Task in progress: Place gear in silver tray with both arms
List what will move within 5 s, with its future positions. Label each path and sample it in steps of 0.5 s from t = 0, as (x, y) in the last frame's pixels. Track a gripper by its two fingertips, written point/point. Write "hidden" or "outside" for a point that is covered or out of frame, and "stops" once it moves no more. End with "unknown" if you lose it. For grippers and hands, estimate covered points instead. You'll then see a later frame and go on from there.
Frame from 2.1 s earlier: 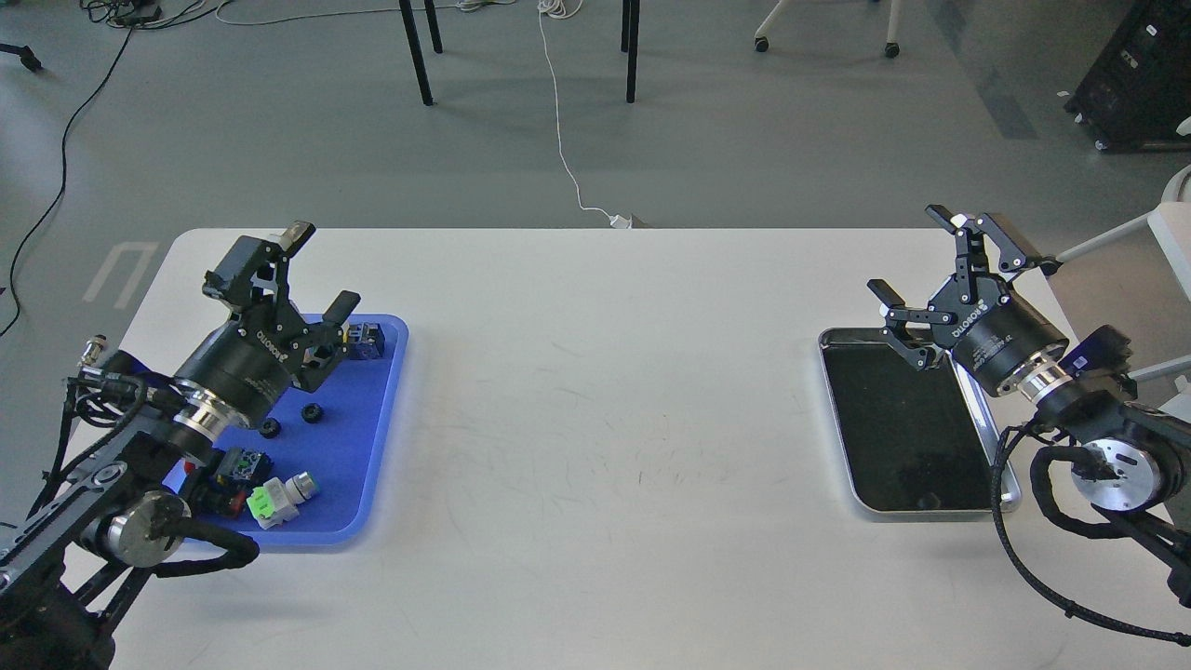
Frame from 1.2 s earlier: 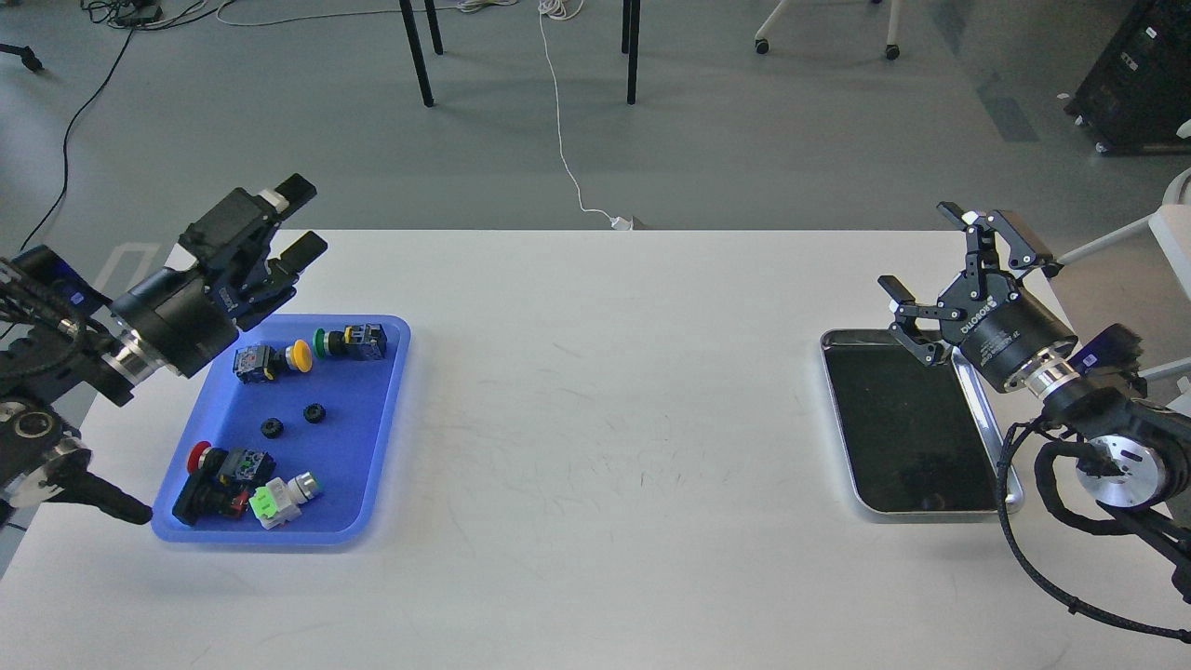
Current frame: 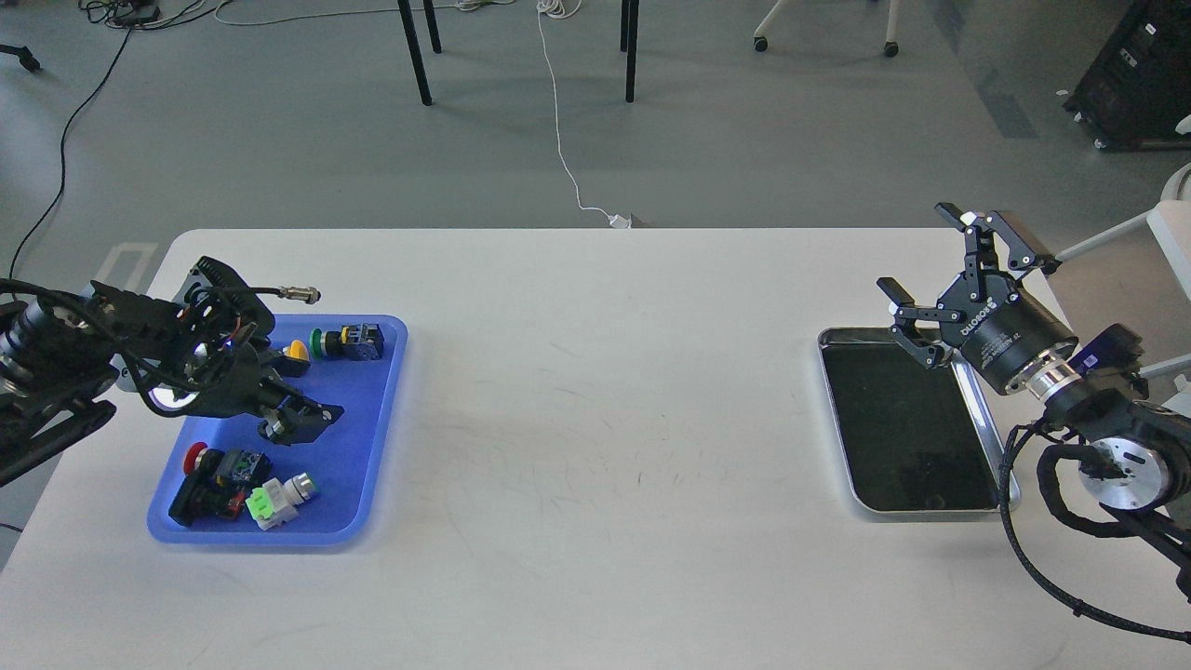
small black gear: hidden hidden (313, 413) (313, 413) hidden hidden hidden hidden hidden (612, 445) (612, 445)
robot's left gripper: (341, 412)/(307, 374) (330, 420)/(298, 386) (339, 420)/(314, 393) (329, 415)/(319, 404) (355, 366)/(344, 355) (604, 348)/(598, 331) (676, 428)/(673, 410) (637, 448)/(635, 429) (630, 471)/(621, 414) (760, 431)/(719, 376) (524, 178)/(527, 235)
robot's right gripper: (943, 207)/(886, 275) (944, 207)/(887, 275) (944, 208)/(888, 276) (944, 207)/(888, 275) (943, 205)/(887, 273) (953, 203)/(897, 272) (965, 205)/(908, 274) (965, 205)/(908, 273) (966, 204)/(909, 272) (958, 210)/(908, 280) (888, 233)/(884, 295)

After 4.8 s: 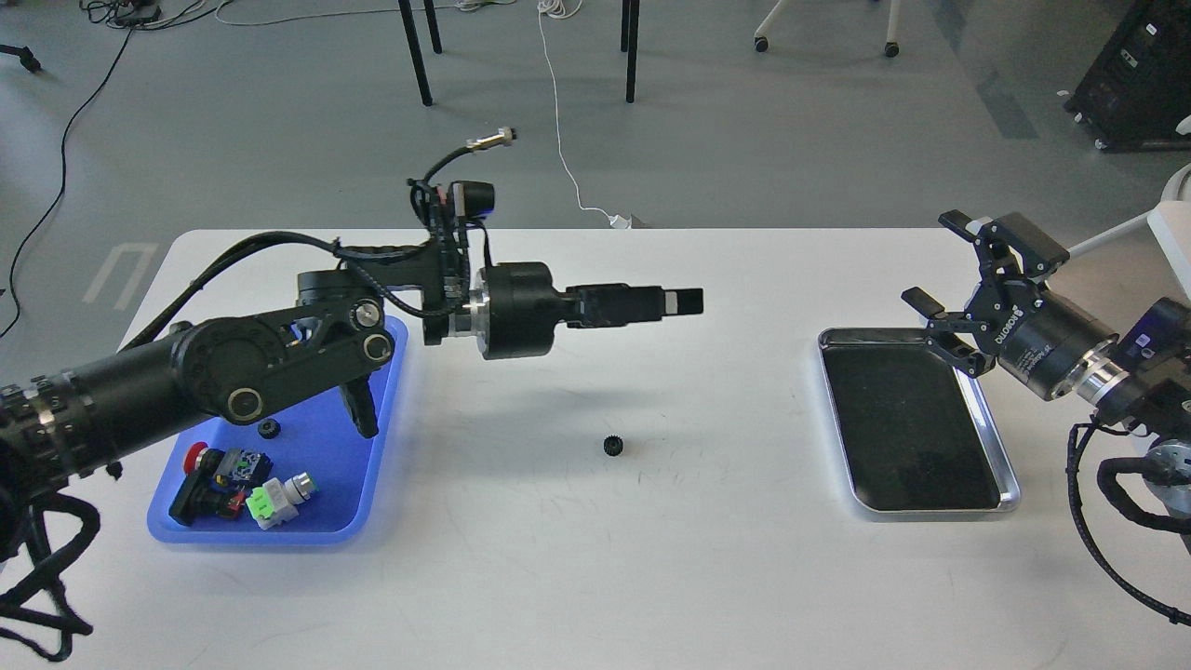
small black gear: (612, 445) (612, 445) (612, 445) (612, 445) (612, 445) (612, 445) (612, 445) (612, 445) (610, 440) (591, 401) (599, 370)
robot's left gripper: (699, 290)/(658, 299) (360, 117)/(405, 186) (295, 125)/(355, 193) (298, 129)/(357, 196) (288, 135)/(349, 201) (290, 143)/(351, 209) (284, 149)/(347, 214) (271, 153)/(336, 217) (272, 150)/(337, 215) stops
robot's right gripper: (946, 216)/(909, 288) (792, 268)/(823, 300) (628, 436)/(673, 397) (609, 475)/(632, 412) (624, 463)/(643, 408) (616, 468)/(638, 417) (599, 478)/(620, 428) (603, 468)/(613, 444) (613, 453)/(614, 450) (592, 384)/(593, 381) (631, 367)/(632, 363)

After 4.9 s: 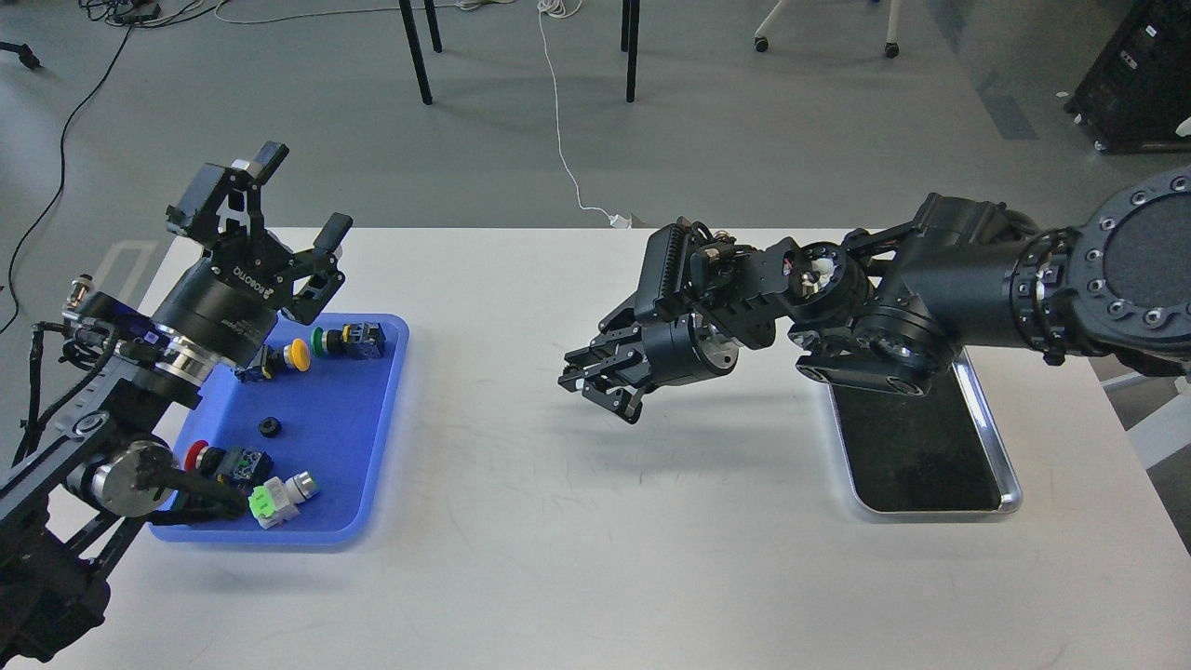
small black gear: (573, 370) (731, 369) (889, 367) (894, 387) (888, 396) stops
robot's left gripper: (277, 145)/(342, 210) (284, 148)/(349, 213) (292, 148)/(356, 214) (291, 147)/(355, 213) (288, 150)/(353, 216) (282, 166)/(345, 230) (379, 240)/(380, 280) (343, 403)/(292, 369) (324, 421)/(272, 391) (301, 435)/(260, 412) (287, 437)/(277, 431)
robot's right gripper: (589, 376)/(590, 372) (850, 346)/(851, 343) (915, 370)/(919, 364) (879, 414)/(910, 370) (861, 353)/(907, 308) (780, 130)/(812, 165) (909, 91)/(862, 163) (909, 120)/(863, 189) stops

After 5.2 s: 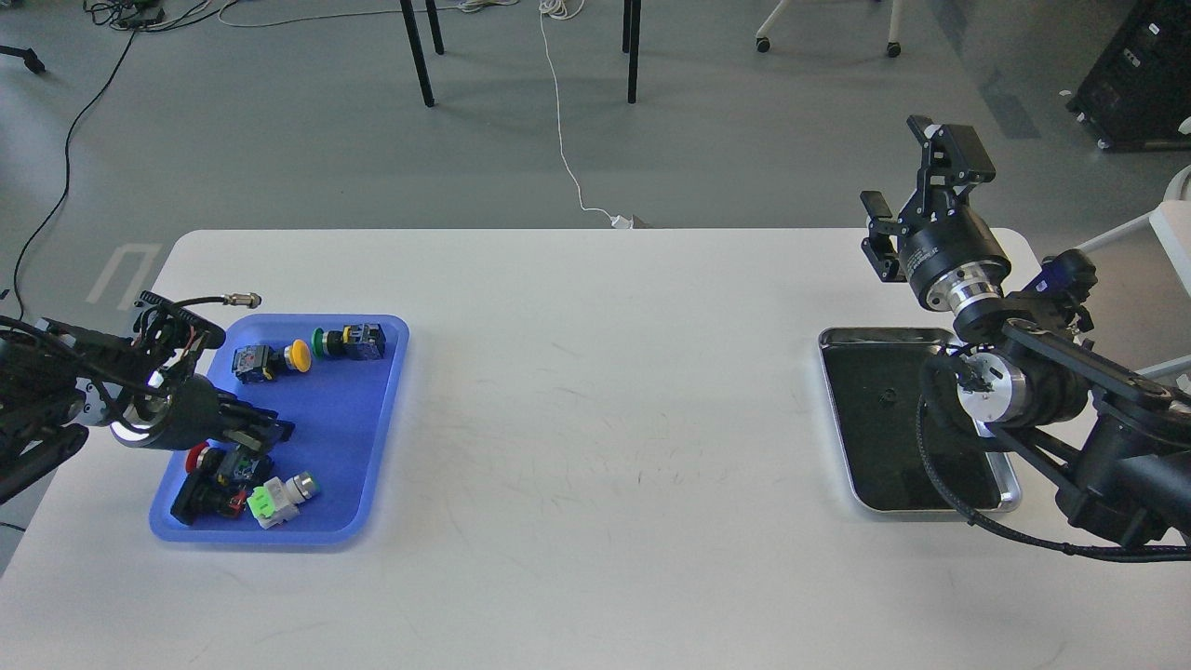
robot's left gripper: (286, 429)/(279, 425) (397, 329)/(391, 322) (627, 368)/(622, 356) (660, 411)/(657, 399) (641, 421)/(637, 409) (645, 450)/(642, 437) (651, 479)/(642, 440) (680, 477)/(661, 414) (682, 310)/(640, 314) (430, 167)/(462, 228) (388, 142)/(433, 207)
robot's right gripper: (915, 119)/(869, 188) (916, 118)/(869, 187) outside/(811, 25) outside/(766, 30) outside/(767, 37) outside/(773, 49) outside/(777, 52) outside/(799, 47) (914, 118)/(900, 187) (738, 320)/(776, 323) (625, 464)/(653, 403)

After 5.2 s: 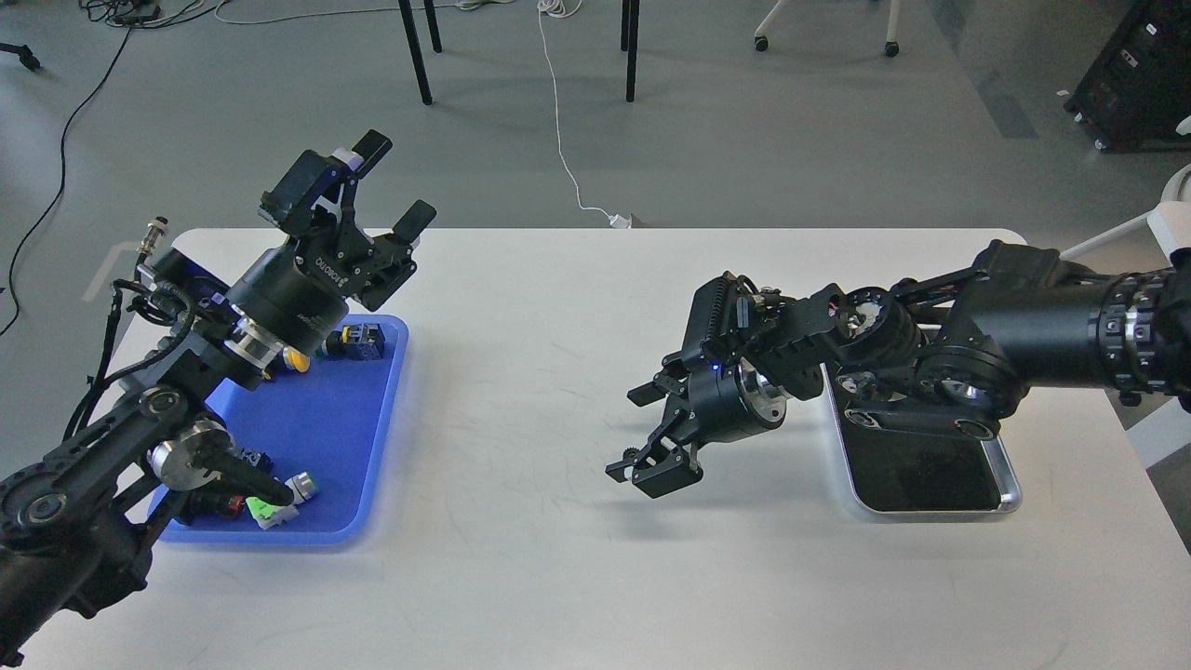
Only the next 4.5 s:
small black gear: (633, 458) (633, 458) (633, 458) (633, 458) (633, 456) (673, 448) (800, 436) (927, 423) (922, 448) (910, 458)
robot's left gripper: (376, 133)/(424, 199) (379, 133)/(428, 198) (382, 134)/(430, 199) (383, 133)/(432, 198) (384, 133)/(432, 198) (383, 131)/(432, 197) (386, 129)/(434, 195) (402, 132)/(452, 197) stops
robot's right gripper: (615, 474)/(634, 404) (621, 486)/(641, 419) (631, 496)/(648, 434) (618, 477)/(626, 447) (625, 474)/(631, 452) (638, 459)/(642, 446) (770, 352)/(777, 340) (928, 432)/(937, 420) (902, 454)/(919, 433) (854, 366)/(901, 329)

